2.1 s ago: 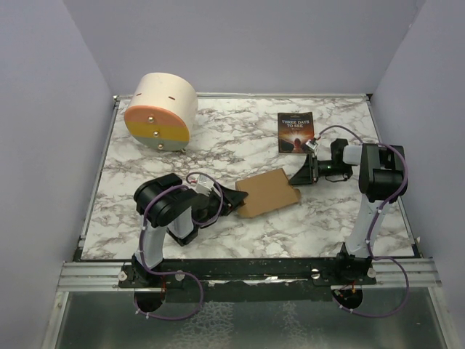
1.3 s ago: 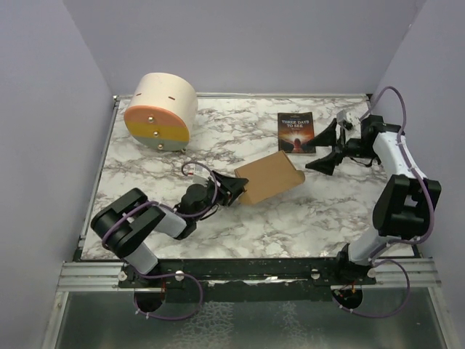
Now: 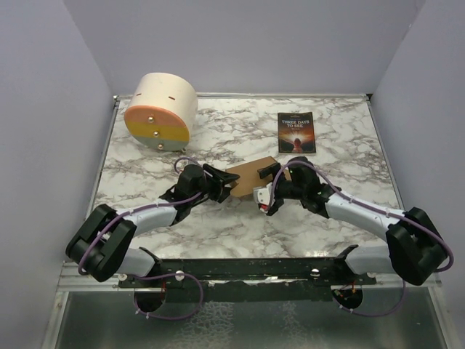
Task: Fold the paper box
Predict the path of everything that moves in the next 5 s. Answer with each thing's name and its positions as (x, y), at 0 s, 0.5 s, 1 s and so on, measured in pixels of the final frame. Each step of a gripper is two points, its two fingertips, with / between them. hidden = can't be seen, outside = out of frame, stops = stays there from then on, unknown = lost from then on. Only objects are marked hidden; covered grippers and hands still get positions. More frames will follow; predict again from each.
brown cardboard box: (254, 177) (254, 178) (253, 177) (251, 177) (257, 178) (264, 179) (267, 181) (267, 184) (267, 185) (269, 185) (266, 188)
robot's left gripper: (235, 187)/(238, 176) (234, 189)/(237, 178) (233, 189)/(236, 178) (229, 190)/(233, 170) (207, 180)/(216, 164) (205, 175)/(221, 176) (212, 180)/(226, 180) (226, 183)/(238, 180) (238, 188)/(250, 185) (244, 186)/(257, 183) (248, 185)/(257, 183)
robot's right gripper: (262, 196)/(258, 170) (257, 188)/(255, 170) (256, 186)/(255, 174) (255, 186)/(254, 174) (258, 173)/(260, 159) (264, 159)/(267, 150) (267, 178)/(269, 179) (266, 181)/(268, 184) (266, 180)/(271, 181) (268, 185)/(278, 181) (264, 190)/(274, 179)

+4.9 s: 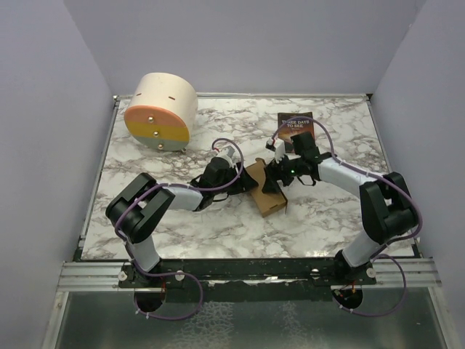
robot's left gripper: (247, 186)/(257, 184) (248, 185)/(257, 183) (247, 183)/(257, 182) (248, 180)/(257, 179) (249, 174)/(259, 174) (249, 171)/(258, 175) (230, 159)/(242, 164) (218, 172)/(234, 176) (227, 185)/(242, 187) (233, 185)/(248, 187) (236, 185)/(250, 187)
robot's right gripper: (263, 190)/(273, 179) (265, 189)/(273, 179) (280, 180)/(285, 174) (290, 182)/(291, 182) (289, 186)/(290, 186) (276, 195)/(277, 194) (283, 184)/(285, 180) (285, 219)/(282, 192) (273, 223)/(268, 209) (269, 216)/(267, 210) (269, 214)/(268, 211)

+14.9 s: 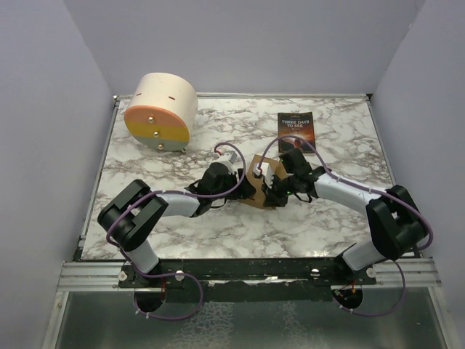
robot's left gripper: (243, 190)/(255, 190) (244, 190)/(255, 191) (244, 190)/(256, 190) (244, 189)/(256, 190) (244, 189)/(256, 190) (246, 187)/(258, 189) (246, 184)/(259, 188) (237, 174)/(247, 177) (233, 199)/(234, 200) (241, 190)/(242, 190) (239, 175)/(242, 176)
robot's right gripper: (264, 205)/(264, 203) (266, 205)/(267, 201) (272, 206)/(272, 202) (272, 211)/(272, 208) (270, 211)/(270, 209) (266, 207)/(267, 206) (266, 204)/(266, 200) (294, 174)/(295, 172) (290, 156)/(291, 156) (289, 171)/(290, 171) (293, 192)/(293, 191)

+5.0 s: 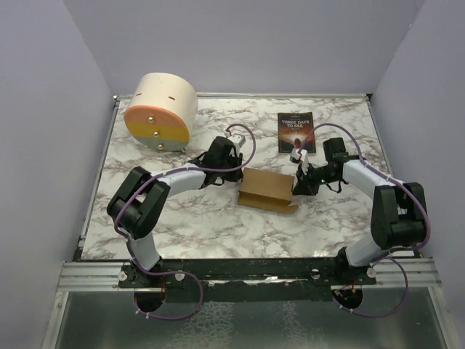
robot's left gripper: (239, 174)/(242, 176) (221, 157)/(233, 163) (247, 174)/(248, 202) (261, 191)/(253, 215) (264, 188)/(255, 209) (263, 189)/(255, 209) (261, 191)/(255, 207) stops
robot's right gripper: (293, 193)/(293, 192) (293, 198)/(293, 195) (289, 194)/(289, 191) (290, 193)/(290, 190) (291, 195)/(291, 190) (292, 202)/(291, 194) (295, 215)/(291, 201) (300, 222)/(295, 211) (299, 217)/(295, 207) (295, 215)/(292, 209) (292, 214)/(291, 212)

